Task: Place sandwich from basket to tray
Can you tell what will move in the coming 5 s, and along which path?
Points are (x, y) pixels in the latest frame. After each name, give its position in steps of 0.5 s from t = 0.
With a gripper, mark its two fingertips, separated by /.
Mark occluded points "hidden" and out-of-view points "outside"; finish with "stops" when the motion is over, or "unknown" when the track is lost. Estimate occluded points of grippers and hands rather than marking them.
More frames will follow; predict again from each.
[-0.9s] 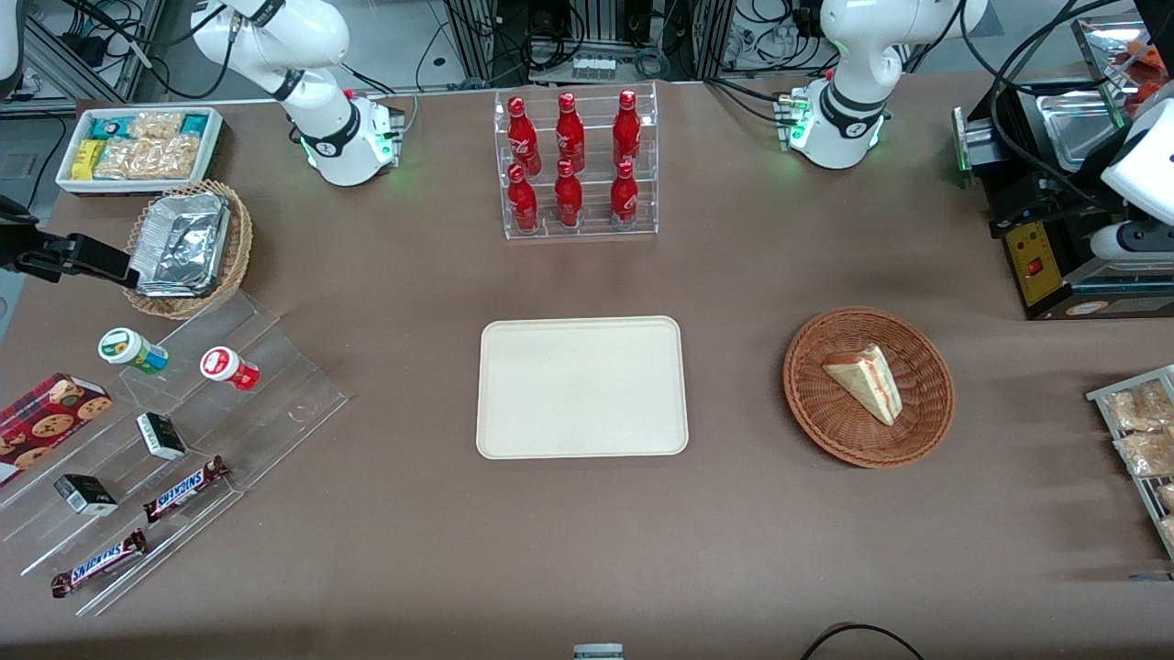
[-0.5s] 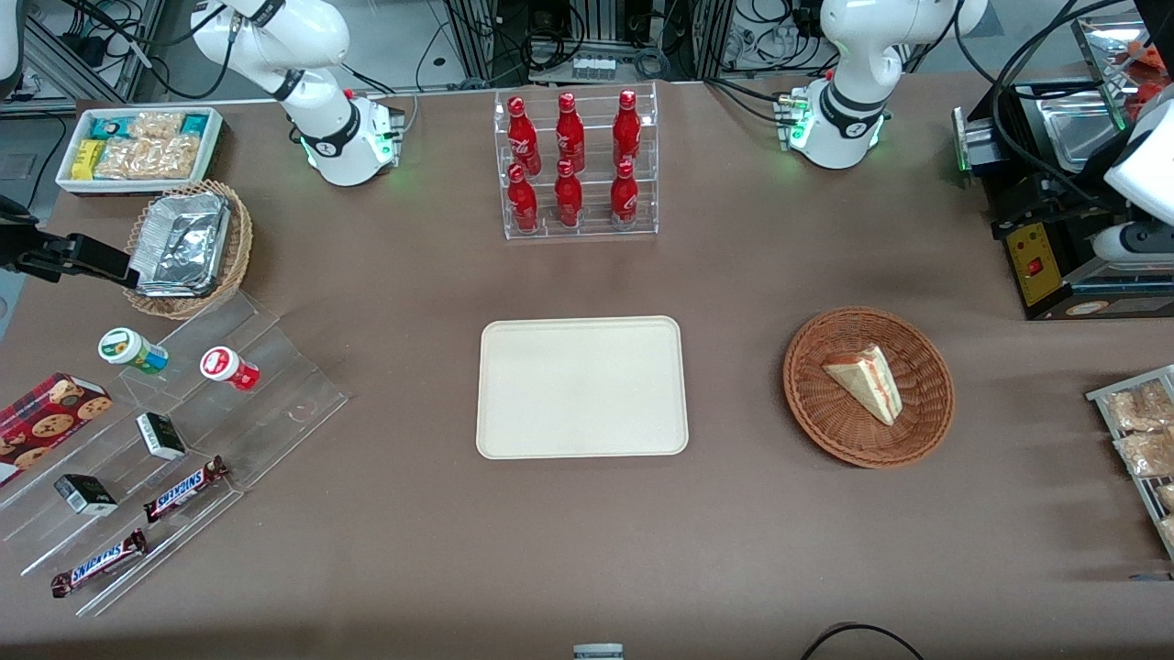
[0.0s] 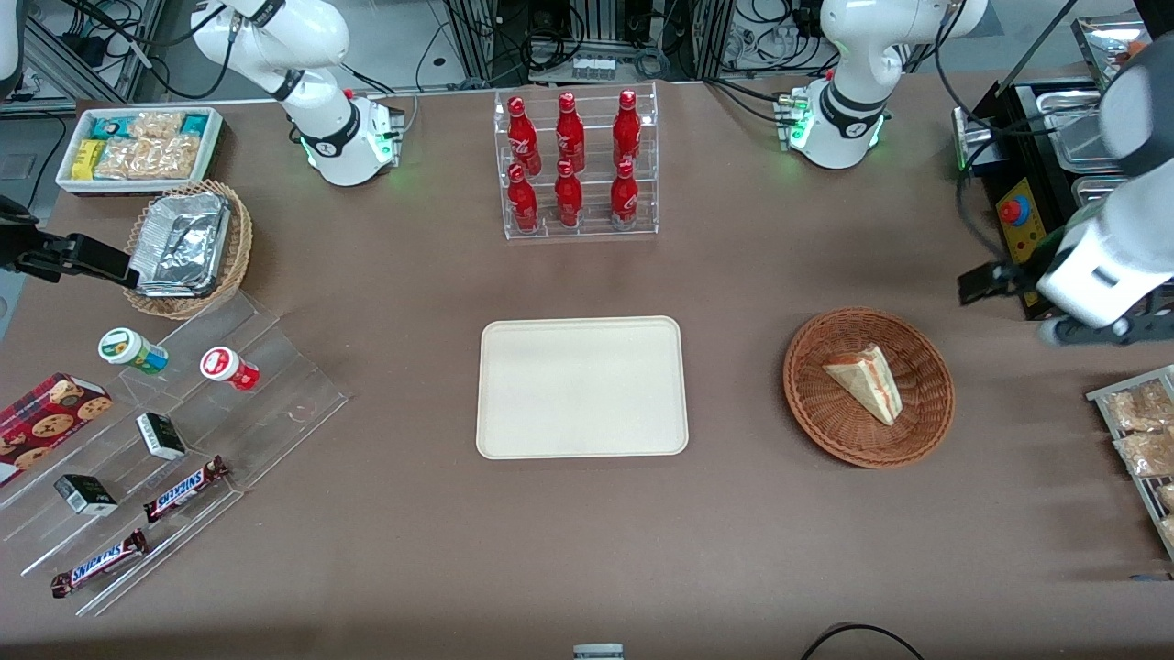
triangular sandwich: (868, 381) (868, 381) (868, 381) (868, 381) (868, 381) (868, 381) (872, 384) (858, 359) (745, 352) (645, 356) (605, 373)
gripper: (963, 300)/(1033, 295) (922, 351)/(972, 325) (893, 371)/(929, 338) (859, 379)/(893, 346) (853, 380)/(885, 349) (858, 376)/(876, 358) (866, 373)/(876, 363) (860, 336)/(873, 326) (738, 305)/(755, 300) (619, 319)/(636, 317) (582, 343)/(598, 342)

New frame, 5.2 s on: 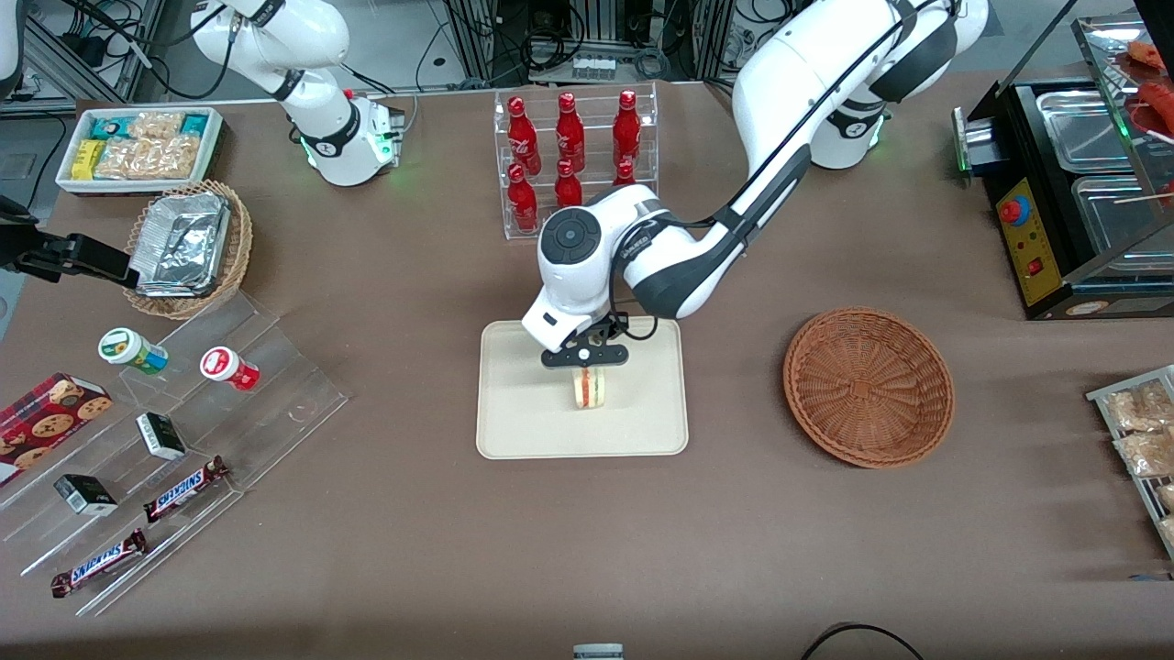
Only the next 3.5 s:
gripper: (580, 345)/(596, 343) (576, 358)/(591, 358) (569, 367)/(596, 365) (575, 376)/(629, 367) (686, 324)/(752, 304) (837, 282)/(914, 269) (983, 250)/(1066, 245) (1029, 223)/(1115, 220)

